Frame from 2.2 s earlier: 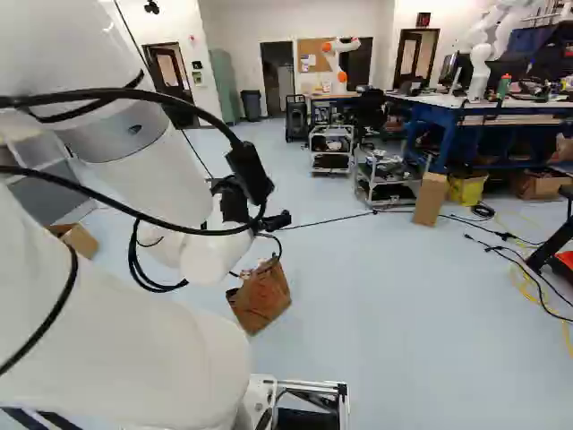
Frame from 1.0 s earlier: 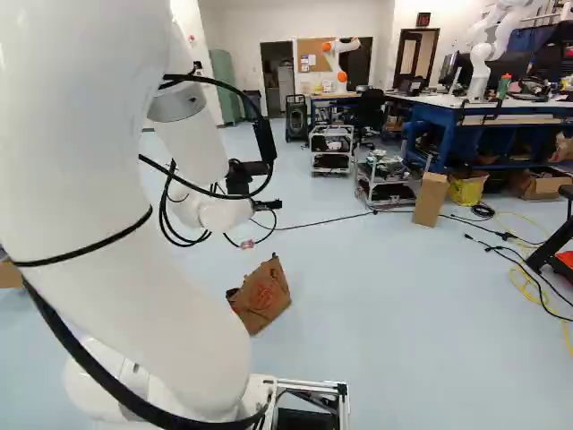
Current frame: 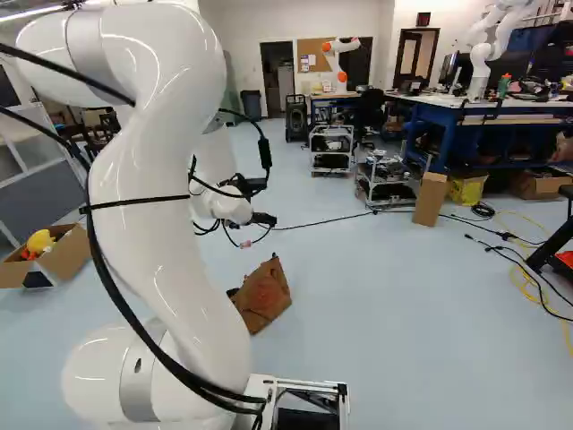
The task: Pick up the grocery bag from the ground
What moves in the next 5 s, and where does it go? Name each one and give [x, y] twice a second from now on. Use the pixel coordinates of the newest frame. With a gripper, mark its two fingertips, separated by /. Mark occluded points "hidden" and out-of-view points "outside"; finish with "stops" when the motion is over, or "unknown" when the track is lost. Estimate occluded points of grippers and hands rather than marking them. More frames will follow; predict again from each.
robot's right gripper: [243, 227]/[273, 225] [242, 233]/[271, 234] [241, 239]/[268, 242] [238, 247]/[264, 252] [236, 257]/[260, 266] [237, 260]/[260, 269] [240, 261]/[262, 271] [243, 263]/[264, 272] [245, 265]/[266, 274] [247, 267]/[267, 276] [252, 272]/[264, 278]

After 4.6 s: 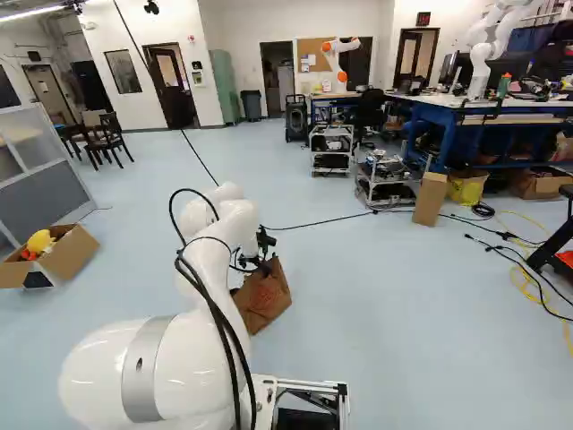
brown paper grocery bag: [260, 297] [258, 297] [255, 293] [254, 289] [255, 285] [256, 282] [256, 279] [257, 277] stops
robot's right gripper: [248, 268]/[268, 277] [253, 273]/[263, 278] [258, 275]/[258, 276] [257, 271]/[258, 271] [258, 266]/[259, 267] [260, 263]/[260, 263] [261, 260]/[262, 260] [263, 257]/[263, 257] [264, 254]/[265, 255] stops

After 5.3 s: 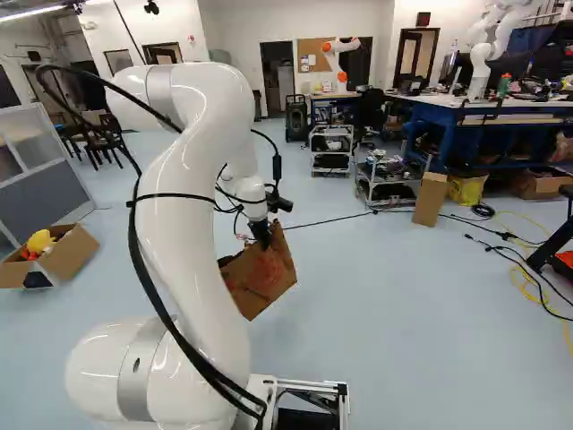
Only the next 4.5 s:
brown paper grocery bag: [258, 274] [257, 275] [256, 275] [256, 274] [259, 271] [266, 263] [273, 254] [274, 247] [273, 241] [271, 234]
robot's right gripper: [267, 250]/[268, 251] [267, 249]/[268, 250] [266, 249]/[267, 249] [266, 248]/[267, 249] [269, 246]/[270, 247] [274, 242]/[275, 242] [279, 234]/[280, 234] [279, 224]/[280, 224] [274, 216]/[276, 216] [270, 212]/[271, 212]

